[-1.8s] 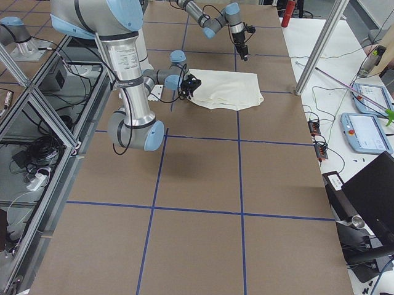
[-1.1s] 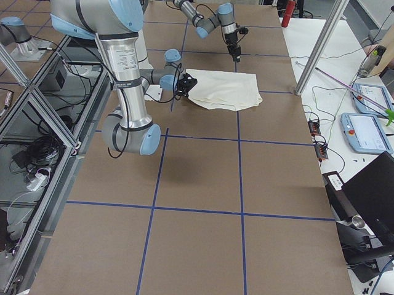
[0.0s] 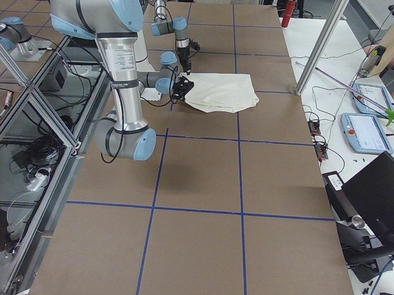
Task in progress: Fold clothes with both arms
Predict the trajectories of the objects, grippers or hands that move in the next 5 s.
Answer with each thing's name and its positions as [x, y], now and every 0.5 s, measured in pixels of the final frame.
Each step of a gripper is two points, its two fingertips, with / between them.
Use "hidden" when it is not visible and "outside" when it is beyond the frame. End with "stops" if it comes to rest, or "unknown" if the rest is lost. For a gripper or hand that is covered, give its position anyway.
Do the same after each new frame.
robot's left gripper: [186, 72]/[189, 75] [183, 73]/[186, 76] [183, 75]/[184, 76] [176, 70]/[176, 70] [181, 56]/[181, 57] [202, 54]/[202, 54] [227, 60]/[227, 60] [249, 57]/[253, 59] [246, 51]/[250, 53] [234, 60]/[237, 62] [224, 70]/[225, 71]
robot's right gripper: [184, 100]/[184, 100] [184, 100]/[184, 100] [184, 99]/[183, 99] [180, 96]/[180, 96] [187, 87]/[187, 87] [210, 84]/[210, 84] [227, 90]/[227, 90] [252, 93]/[249, 98] [256, 96]/[251, 109] stops

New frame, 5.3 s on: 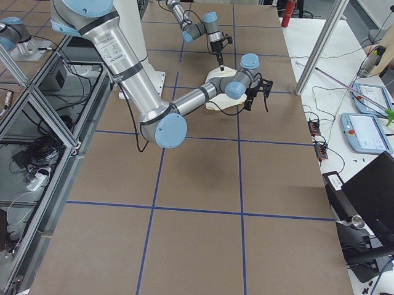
cream shirt: [225, 88] [220, 88] [215, 88] [212, 87] [208, 87] [206, 87] [205, 86] [203, 86] stops
robot's left gripper: [222, 70]/[223, 71] [211, 71]/[211, 71] [202, 74]/[202, 74] [191, 74]/[191, 74] [184, 70]/[185, 73] [190, 68]/[191, 69] [195, 75]/[195, 75] [186, 79]/[186, 79] [183, 80]/[183, 80] [181, 74]/[181, 74] [198, 63]/[198, 63]
robot's right gripper: [254, 97]/[249, 110] [254, 95]/[249, 108] [255, 94]/[250, 107] [256, 94]/[251, 106] [256, 93]/[251, 106] [256, 91]/[251, 104] [257, 92]/[251, 105] [257, 92]/[251, 105] [257, 92]/[251, 105] [257, 92]/[251, 105] [249, 90]/[243, 103]

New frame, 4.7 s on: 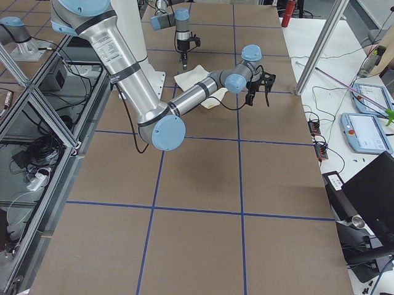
cream shirt: [201, 86] [201, 86] [201, 86] [201, 86] [201, 87] [198, 89] [195, 92] [193, 94] stops
robot's left gripper: [186, 70]/[186, 70] [207, 58]/[207, 58] [218, 49]/[218, 50] [219, 48]/[219, 50] [219, 48]/[219, 50] [219, 48]/[219, 50] [218, 48]/[219, 50] [218, 47]/[219, 49] [217, 40]/[216, 44] [226, 22]/[223, 28] outside/[235, 5]
robot's right gripper: [256, 92]/[251, 105] [239, 90]/[234, 102] [218, 95]/[212, 106] [212, 99]/[207, 108] [209, 104]/[208, 106] [201, 108]/[201, 108] [184, 105]/[183, 106] [173, 104]/[172, 106] [188, 106]/[182, 114] [216, 125]/[211, 138] [232, 158]/[232, 175]

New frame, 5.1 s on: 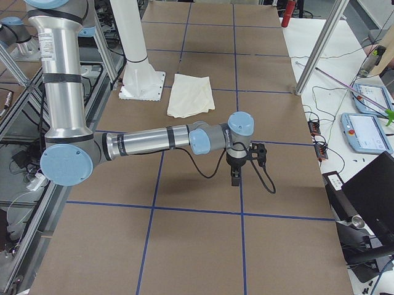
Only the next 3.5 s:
robot's left gripper: outside outside outside outside outside stops
robot's right gripper: [233, 166]/[234, 184] [231, 185]/[234, 207] [231, 185]/[235, 206] [227, 188]/[230, 209] [225, 184]/[228, 204] [225, 182]/[230, 202] stops

